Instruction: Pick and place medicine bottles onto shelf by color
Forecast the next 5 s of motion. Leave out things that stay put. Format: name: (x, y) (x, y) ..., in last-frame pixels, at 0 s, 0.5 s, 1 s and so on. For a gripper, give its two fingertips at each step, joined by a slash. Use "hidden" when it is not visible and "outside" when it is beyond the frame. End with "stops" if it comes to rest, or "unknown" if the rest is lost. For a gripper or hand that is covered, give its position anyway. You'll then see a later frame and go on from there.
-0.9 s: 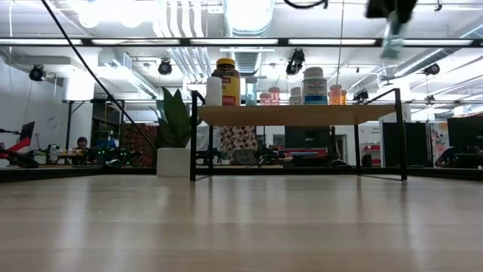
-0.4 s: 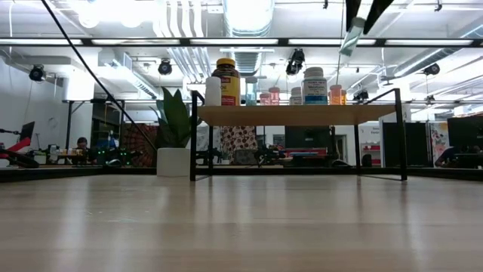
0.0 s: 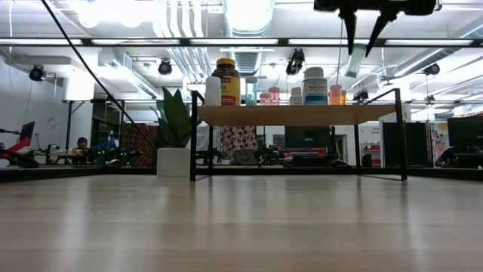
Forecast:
translucent green pill bottle: (355, 61) (362, 76) (366, 83) (364, 88) (362, 91) (361, 92) stops
robot's right gripper: (364, 56)/(352, 55) (370, 71)/(359, 71) (374, 79)/(364, 80) (370, 82)/(360, 83) (369, 87)/(358, 89) (369, 87)/(358, 89) (369, 88)/(357, 89) (365, 83)/(351, 84) (355, 45)/(351, 47) (317, 18)/(316, 18) (320, 53)/(320, 53)

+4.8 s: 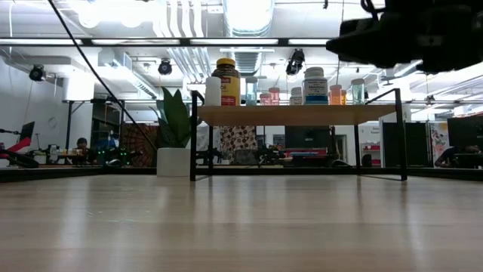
robot's left gripper: outside outside (208, 20)/(211, 18) (157, 21)/(156, 21) (134, 37)/(134, 37) (134, 40)/(134, 40) (135, 42)/(135, 42) (139, 57)/(139, 57) (142, 96)/(142, 96) (136, 144)/(136, 144) (132, 174)/(132, 174)
robot's right gripper: (325, 46)/(325, 46) (324, 57)/(324, 57) (339, 66)/(339, 66) (356, 55)/(356, 55) (365, 47)/(365, 47) (381, 35)/(381, 35) (405, 3)/(405, 3) (399, 10)/(399, 10) (395, 17)/(395, 17) stops

